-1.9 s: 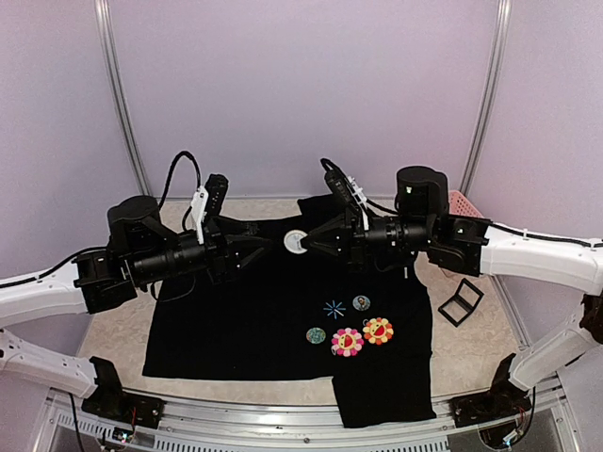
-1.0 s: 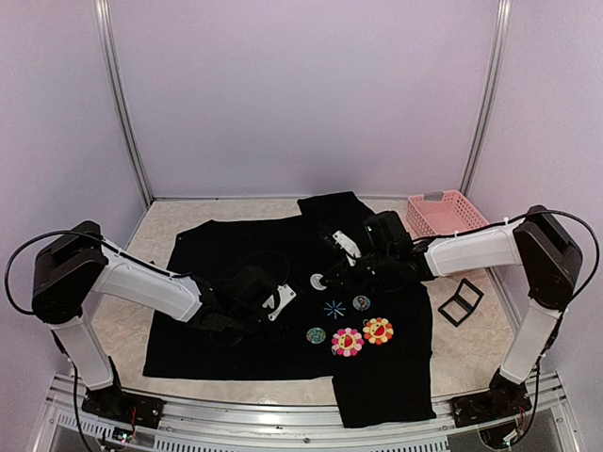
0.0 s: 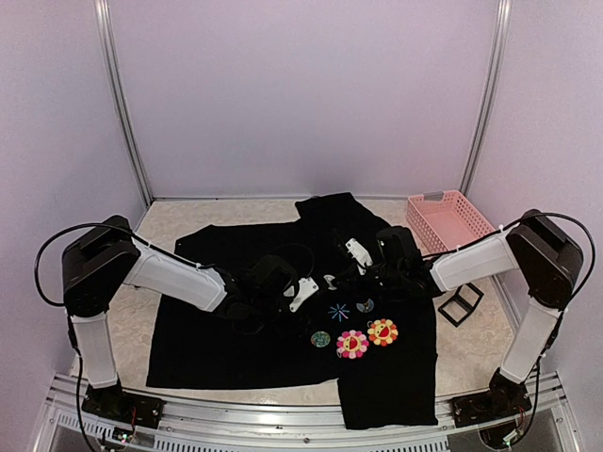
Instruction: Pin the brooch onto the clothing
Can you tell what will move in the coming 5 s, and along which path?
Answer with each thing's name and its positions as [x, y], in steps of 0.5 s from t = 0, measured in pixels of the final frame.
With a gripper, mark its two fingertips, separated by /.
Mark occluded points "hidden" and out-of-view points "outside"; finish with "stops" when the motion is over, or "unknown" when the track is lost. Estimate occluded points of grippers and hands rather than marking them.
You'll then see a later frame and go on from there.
round yellow brooch with silver back: [332, 282] [336, 295] [329, 299] [321, 302] [317, 307] [318, 305] [322, 299] hidden hidden [319, 305] [319, 310]
robot's left gripper: [304, 314]/[315, 331] [317, 319]/[317, 319] [315, 314]/[315, 314] [315, 310]/[315, 310] [312, 311]/[313, 311] [310, 310]/[310, 310] [304, 307]/[310, 317] [309, 309]/[311, 320] [308, 322]/[308, 322] [310, 316]/[310, 316] [310, 314]/[310, 314]
robot's right gripper: [333, 283]/[333, 283] [340, 295]/[340, 295] [332, 301]/[332, 301] [325, 305]/[325, 305] [321, 311]/[321, 311] [322, 309]/[322, 309] [326, 301]/[326, 301] [328, 302]/[328, 302] [328, 305]/[328, 305] [324, 308]/[324, 308] [323, 314]/[323, 314]

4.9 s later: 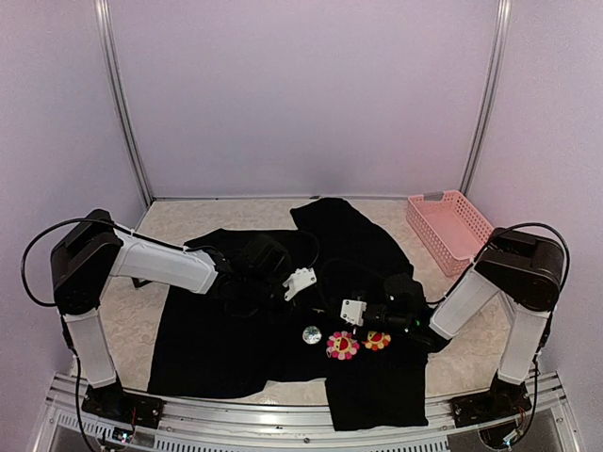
robot's left gripper: [310, 314]/[310, 314] [311, 312]/[311, 315] [308, 294]/[311, 304] [310, 298]/[312, 305] [302, 296]/[305, 311] [313, 304]/[314, 307] stops
robot's right gripper: [323, 314]/[323, 314] [324, 312]/[324, 312] [325, 310]/[325, 310] [325, 310]/[325, 310] [324, 309]/[324, 309] [324, 308]/[324, 308] [327, 315]/[329, 300] [327, 318]/[327, 314] [329, 323]/[331, 306] [321, 313]/[321, 305] [316, 307]/[316, 302]

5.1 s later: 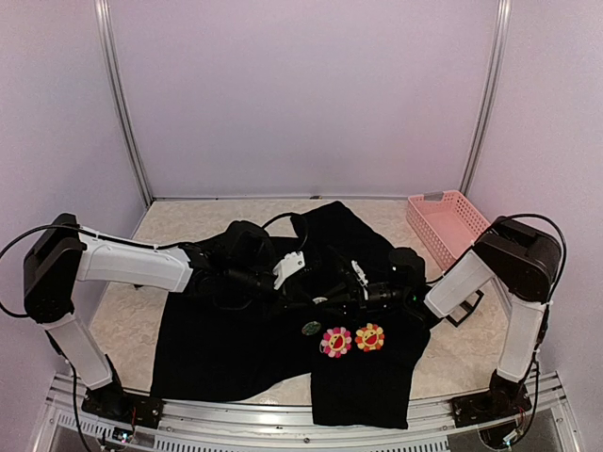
robot's left gripper: [313, 304]/[313, 304] [315, 303]/[315, 303] [315, 301]/[315, 302] [314, 303]/[314, 304] [315, 304]/[315, 304] [315, 304]/[315, 304] [315, 304]/[315, 304] [313, 303]/[313, 303] [312, 300]/[312, 300] [312, 298]/[312, 299] [312, 319]/[312, 322]
robot's right gripper: [316, 307]/[316, 303] [318, 306]/[318, 305] [323, 304]/[323, 297] [326, 312]/[324, 296] [325, 314]/[322, 300] [323, 311]/[321, 303] [320, 311]/[318, 303] [318, 306]/[318, 303] [318, 302]/[318, 300] [319, 301]/[319, 299] [332, 285]/[334, 278]

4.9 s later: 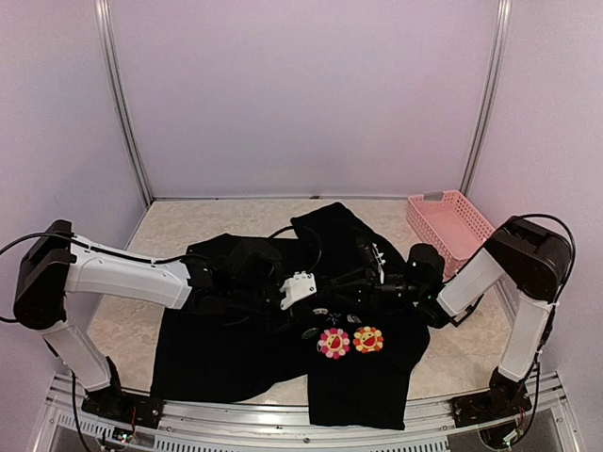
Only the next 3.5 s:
round yellow brooch with silver back: [320, 312] hidden [330, 321] [319, 308] [313, 300] stops
black T-shirt with badges: [296, 316] [296, 316] [295, 313] [297, 303] stops
robot's left gripper: [312, 313]/[312, 313] [324, 337]/[323, 356] [229, 270]/[236, 271] [211, 236]/[221, 234] [218, 239]/[229, 237] [206, 297]/[217, 294] [184, 262]/[199, 256] [121, 231]/[152, 216]
robot's right gripper: [331, 292]/[331, 284] [366, 262]/[371, 261] [375, 257]/[376, 257] [385, 222]/[387, 222] [386, 272]/[386, 272] [412, 331]/[412, 331] [422, 278]/[436, 280] [462, 205]/[488, 213]

